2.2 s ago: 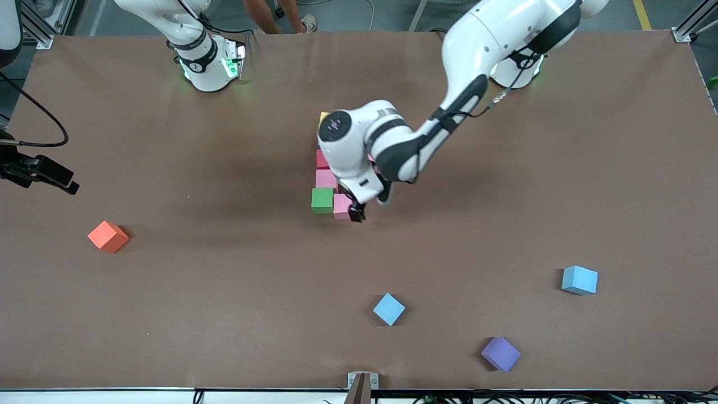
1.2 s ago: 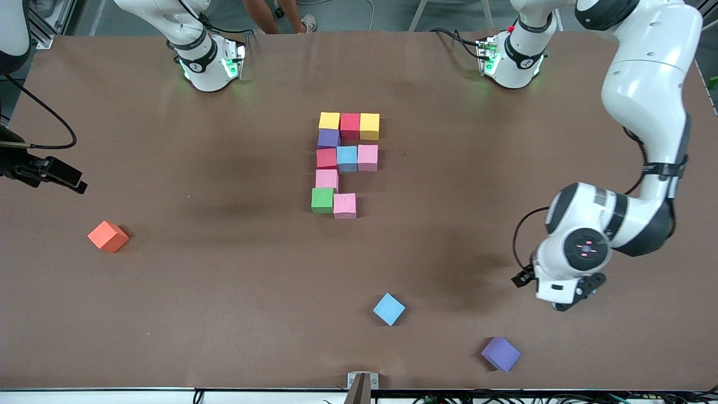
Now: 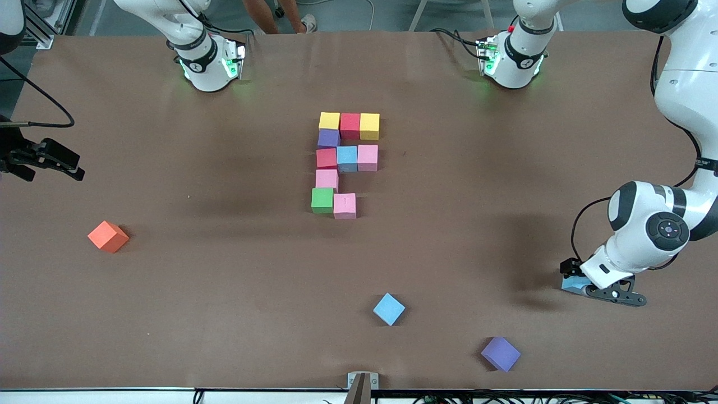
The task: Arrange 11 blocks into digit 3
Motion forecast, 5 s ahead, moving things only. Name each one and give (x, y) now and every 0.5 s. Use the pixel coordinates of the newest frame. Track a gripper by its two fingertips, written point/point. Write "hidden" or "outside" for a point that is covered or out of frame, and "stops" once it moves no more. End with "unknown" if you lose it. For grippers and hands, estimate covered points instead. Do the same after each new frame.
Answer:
light blue block: (580, 281) (578, 280) (567, 273) (521, 246) (472, 231) (423, 217) (381, 204) (373, 204) (369, 205) stops
robot's left gripper: (568, 276)/(602, 283) (575, 281)/(601, 285) (561, 275)/(580, 272) (515, 252)/(529, 237) (453, 228)/(457, 208) (410, 218)/(408, 199) (382, 208)/(381, 191) (371, 210)/(370, 193) (370, 212)/(368, 195) stops

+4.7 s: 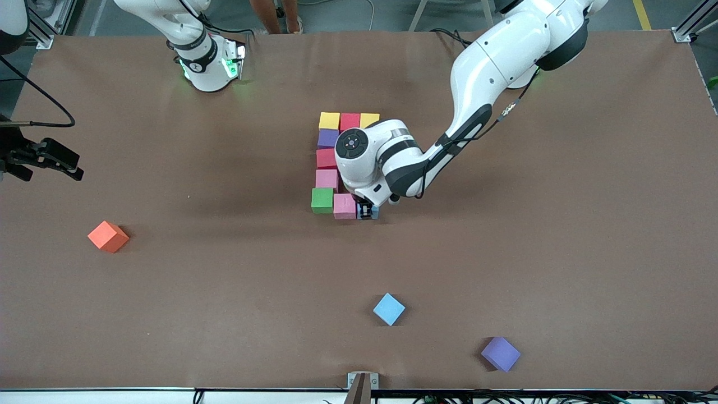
robot's left gripper: (368, 215)/(367, 197) (364, 217)/(363, 190) (362, 214)/(362, 186) (425, 253)/(424, 220) (487, 272)/(488, 236) (521, 259)/(531, 226) (550, 229)/(574, 203) (558, 228)/(583, 202) (585, 233)/(611, 206) (601, 204)/(637, 185) (635, 161)/(677, 148)

